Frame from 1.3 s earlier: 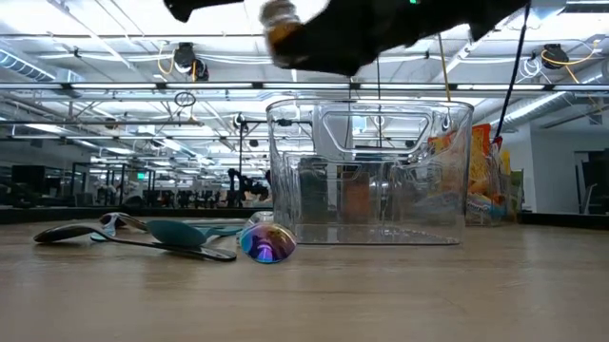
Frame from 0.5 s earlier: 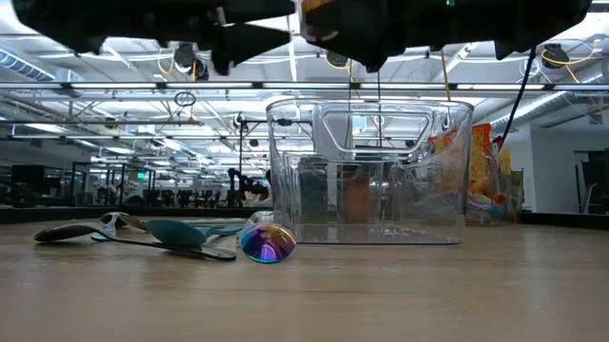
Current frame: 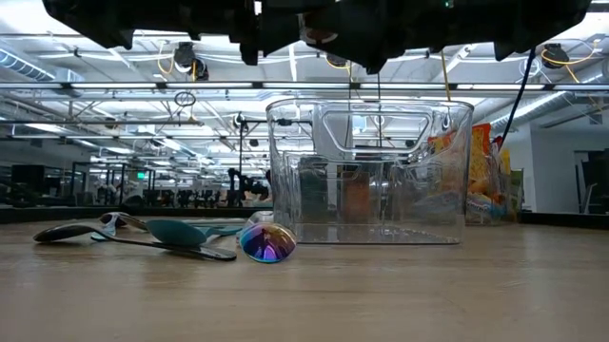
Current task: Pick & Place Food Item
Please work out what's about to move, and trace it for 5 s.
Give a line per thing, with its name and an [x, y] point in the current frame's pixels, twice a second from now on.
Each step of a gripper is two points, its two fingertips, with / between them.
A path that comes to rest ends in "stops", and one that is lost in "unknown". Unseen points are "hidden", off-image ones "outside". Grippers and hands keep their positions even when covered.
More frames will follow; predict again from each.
small spice jar: [319, 16] [317, 37] [314, 58] [312, 79] [311, 83] [312, 93] [319, 114] [328, 137] [332, 153] [336, 152] [338, 143]
robot's left gripper: [323, 22]/outside [319, 22]/[325, 3] [303, 76]/[308, 62] [319, 90]/[324, 77] [317, 94]/[323, 81] [317, 95]/[326, 74] [285, 28]/outside [280, 44]/[279, 19] stops
robot's right gripper: [306, 22]/[307, 38] [310, 32]/[310, 48] outside/[339, 40] [311, 39]/[315, 70] [308, 58]/[311, 80] [309, 65]/[310, 82] [324, 36]/[327, 49] [333, 126]/[340, 129] [326, 153]/[333, 155] [317, 139]/[324, 143] [327, 136]/[337, 136]

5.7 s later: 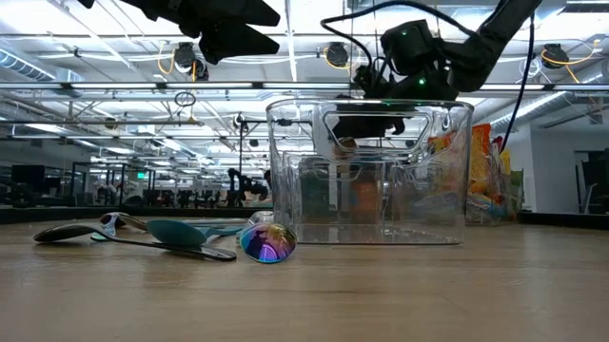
small spice jar: [344, 144] [342, 141] [340, 154] [338, 168] [339, 192] [340, 207] stops
spoon with teal diamond-patterned handle: [233, 225] [233, 225] [233, 225] [233, 225] [233, 225] [233, 225] [232, 225] [229, 225] [226, 225] [239, 155] [251, 84]
teal plastic spoon: [198, 233] [198, 233] [198, 233] [198, 233] [198, 233] [198, 233] [198, 233] [198, 233] [198, 233] [188, 230] [177, 227]
silver utensil with pale teal handle: [119, 226] [119, 226] [119, 226] [119, 226] [119, 226] [119, 226] [119, 226] [119, 226] [119, 226] [113, 226] [107, 227]
robot's left gripper: [279, 47]/[278, 22] [279, 47]/[278, 21] [279, 49]/[281, 21] [279, 49]/[281, 21] [279, 51]/[280, 22] [250, 111]/[251, 96] [246, 172]/[260, 158] [258, 214]/[273, 206] [263, 223]/[272, 220] [267, 187]/[268, 187] [275, 35]/[276, 34]
robot's right gripper: [335, 143]/[345, 144] [329, 132]/[338, 133] [325, 138]/[334, 140] [321, 158]/[331, 159] [321, 152]/[333, 153] [343, 59]/[348, 69] outside/[361, 19] stops

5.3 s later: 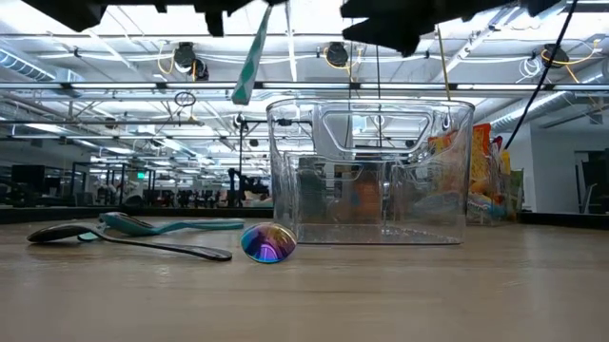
spoon with teal diamond-patterned handle: [259, 42] [269, 55] [275, 56] [282, 64] [302, 75] [334, 97] [333, 150] [338, 177] [343, 204] [346, 225] [346, 225]
robot's left gripper: outside outside outside outside outside [289, 10]/[292, 4] [287, 23]/[290, 18] [287, 27]/[290, 21] [286, 37]/[288, 30] [246, 129]/[236, 115] [241, 214]/[212, 223]
robot's right gripper: [343, 13]/[345, 34] outside/[302, 13] outside/[298, 13] [297, 9]/[297, 16] [300, 12]/[300, 12] [327, 65]/[327, 65] [324, 96]/[324, 97] [323, 93]/[324, 99] [322, 83]/[324, 101] [322, 65]/[324, 87] [322, 62]/[324, 85]

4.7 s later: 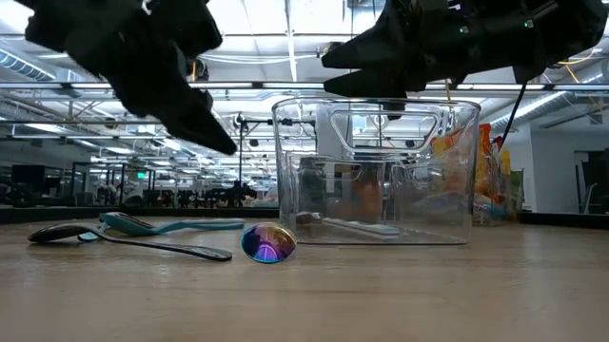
spoon with teal diamond-patterned handle: [346, 225] [346, 225] [346, 225] [346, 225] [351, 225] [359, 225] stops
iridescent rainbow spoon: [268, 241] [268, 241] [268, 241] [268, 241] [267, 242] [265, 242] [211, 237] [158, 233] [140, 231] [145, 230] [147, 230]
dark metal spoon: [129, 242] [129, 242] [129, 242] [129, 242] [129, 242] [129, 242] [96, 238] [63, 234] [50, 233] stops
silver utensil with pale teal handle: [103, 227] [103, 227] [103, 227] [103, 227] [103, 227] [103, 227] [90, 226] [77, 225] [71, 224] stops
clear plastic bin: [376, 171] [376, 171] [376, 171] [376, 171] [382, 171] [393, 170] stops
robot's left gripper: [239, 153]/[226, 142] [243, 229]/[205, 240] [294, 156]/[266, 159] [299, 155]/[298, 155] [288, 174]/[288, 175] [282, 244]/[280, 245] [193, 249]/[192, 250] [211, 151]/[209, 151] [158, 211]/[177, 211] [158, 237]/[177, 243] [180, 212]/[195, 210]

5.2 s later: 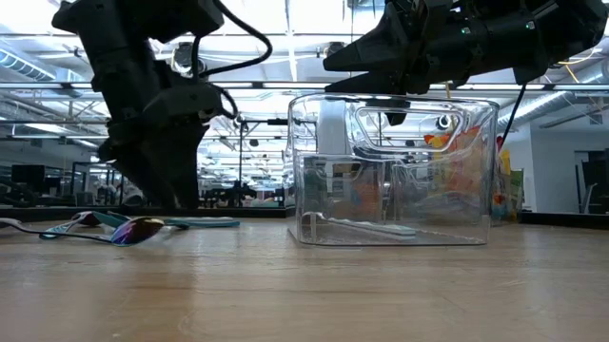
spoon with teal diamond-patterned handle: [359, 225] [359, 225] [359, 225] [359, 225] [359, 225] [359, 225] [359, 225] [359, 225] [359, 225] [359, 225] [346, 225]
iridescent rainbow spoon: [148, 230] [139, 231] [110, 226] [167, 157] [239, 57] [273, 59] [277, 59] [300, 72] [328, 89] [355, 106] [359, 120]
robot's left gripper: [174, 212]/[194, 209] [152, 240]/[173, 245] [174, 240]/[178, 241] [214, 151]/[214, 150] [265, 42]/[265, 42] [296, 47]/[296, 47] [301, 46]/[302, 45] [303, 56]/[304, 55] [288, 42]/[292, 28] [250, 3]/outside [255, 26]/outside
robot's right gripper: [324, 67]/[325, 91] [324, 67]/[325, 91] [324, 67]/[325, 91] [324, 68]/[325, 91] [316, 30]/[319, 52] [317, 14]/[319, 38] [320, 7]/[317, 20] [320, 12]/[320, 12] [322, 1]/[322, 1] [363, 28]/[363, 28] [396, 82]/[396, 82]

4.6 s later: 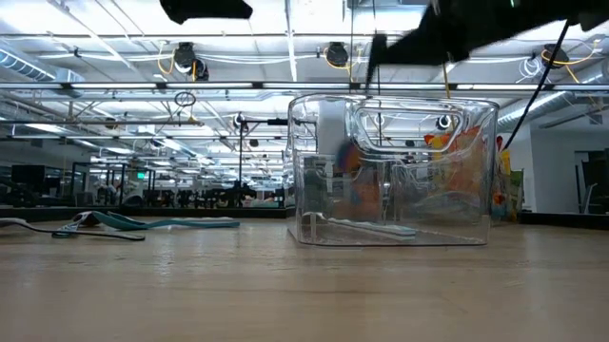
spoon with teal diamond-patterned handle: [359, 225] [342, 225] [326, 226] [313, 226] [307, 224] [302, 224] [305, 222] stops
iridescent rainbow spoon: [361, 109] [358, 123] [356, 137] [354, 150] [343, 166] [338, 175] [344, 214] [346, 226] stops
dark metal spoon: [59, 230] [59, 230] [59, 230] [59, 230] [59, 230] [59, 230] [59, 230] [59, 230] [58, 231] [84, 196] [129, 138]
clear plastic bin: [393, 170] [391, 170] [389, 170] [387, 170] [382, 171] stops
robot's left gripper: [252, 11]/outside [255, 26]/outside [255, 26]/outside [254, 27]/outside [254, 27]/outside [253, 29]/outside [253, 29]/outside [179, 104]/[153, 79] [69, 202]/[16, 216] [23, 242]/outside [2, 240]/outside
robot's right gripper: [370, 55]/[370, 55] [397, 81]/[397, 81] [374, 82]/[374, 82] [364, 87]/[364, 87] [357, 126]/[356, 126] [359, 135]/[358, 137] [374, 107]/[363, 128] [373, 94]/[359, 121] [371, 86]/[356, 113] [375, 82]/[359, 109] [375, 82]/[359, 109]

